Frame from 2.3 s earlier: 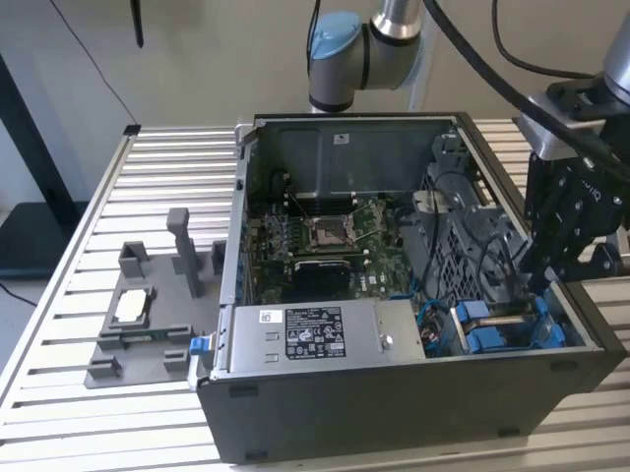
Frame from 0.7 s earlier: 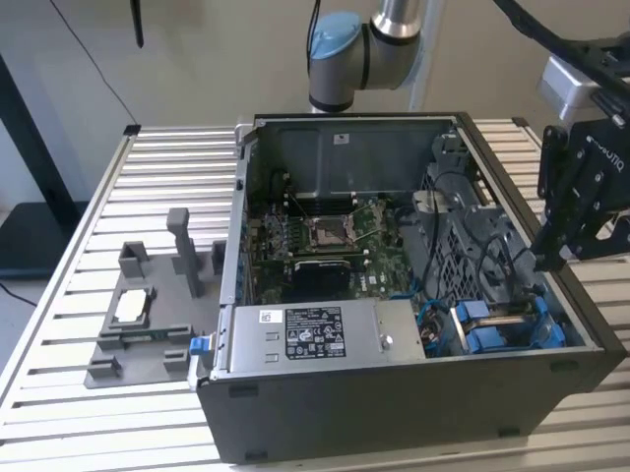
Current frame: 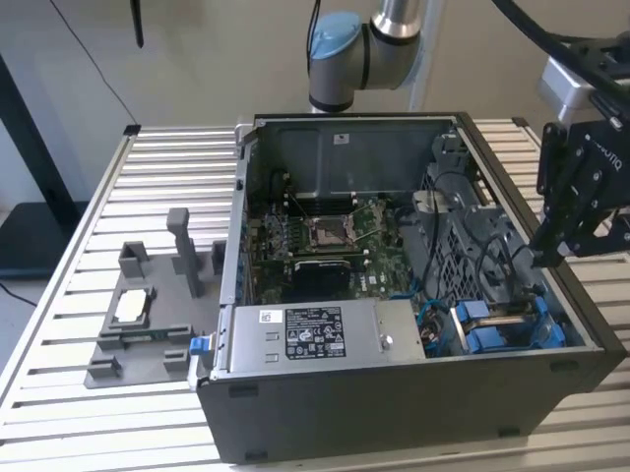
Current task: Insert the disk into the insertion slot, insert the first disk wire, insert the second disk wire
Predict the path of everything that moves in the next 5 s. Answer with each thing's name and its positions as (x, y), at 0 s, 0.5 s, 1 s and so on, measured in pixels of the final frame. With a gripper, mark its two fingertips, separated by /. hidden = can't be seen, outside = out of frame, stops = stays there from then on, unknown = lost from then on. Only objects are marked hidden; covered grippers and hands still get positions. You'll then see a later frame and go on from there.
black robot gripper: (540, 265)/(532, 248) (540, 268)/(532, 250) (540, 269)/(532, 252) (539, 267)/(532, 251) (539, 265)/(532, 251) (538, 263)/(532, 251) (537, 261)/(533, 251) (537, 257)/(532, 248) (537, 254)/(532, 245) (537, 250)/(532, 242) (532, 245)/(527, 236)

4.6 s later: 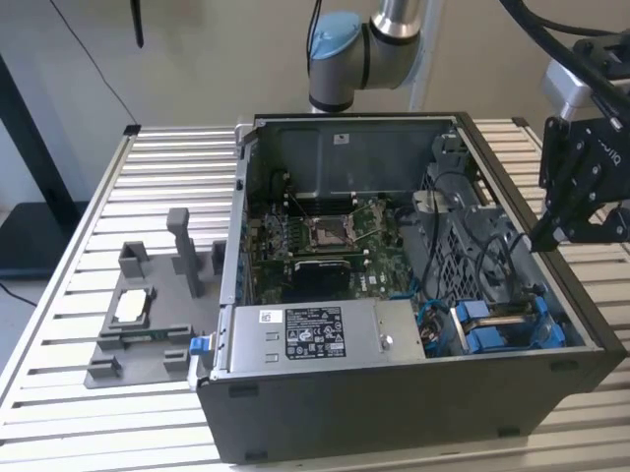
black robot gripper: (537, 250)/(532, 241) (531, 243)/(526, 235) (523, 240)/(518, 231) (513, 238)/(509, 229) (510, 243)/(506, 234) (507, 248)/(504, 239) (505, 253)/(501, 245) (502, 259)/(498, 250) (502, 269)/(498, 260) (503, 281)/(499, 273) (500, 287)/(496, 278)

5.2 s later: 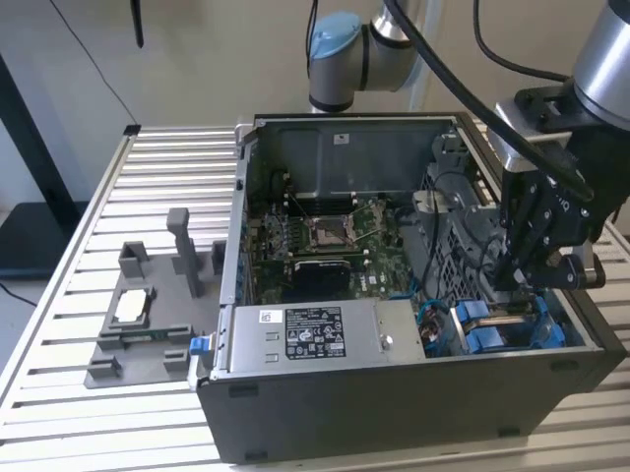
black robot gripper: (498, 289)/(494, 280) (501, 292)/(497, 283) (504, 294)/(500, 285) (505, 297)/(501, 288) (505, 300)/(501, 291) (505, 302)/(501, 294) (505, 305)/(501, 296) stops

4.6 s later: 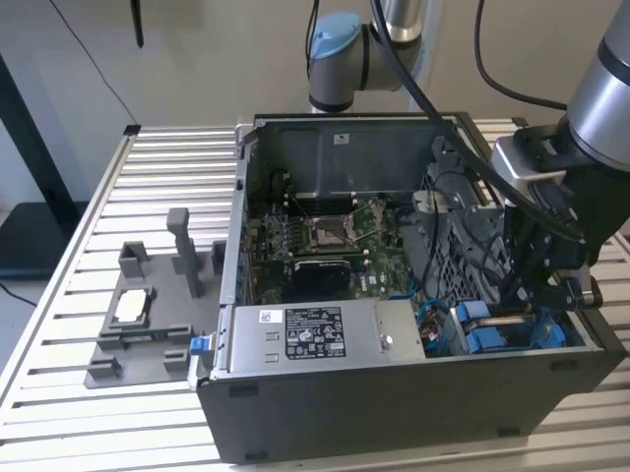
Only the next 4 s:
black robot gripper: (505, 308)/(501, 299) (504, 308)/(500, 300) (504, 309)/(500, 300) (504, 309)/(500, 300) (504, 310)/(500, 300) (509, 304)/(503, 291) (514, 297)/(506, 281) (520, 290)/(510, 270) (525, 283)/(513, 260)

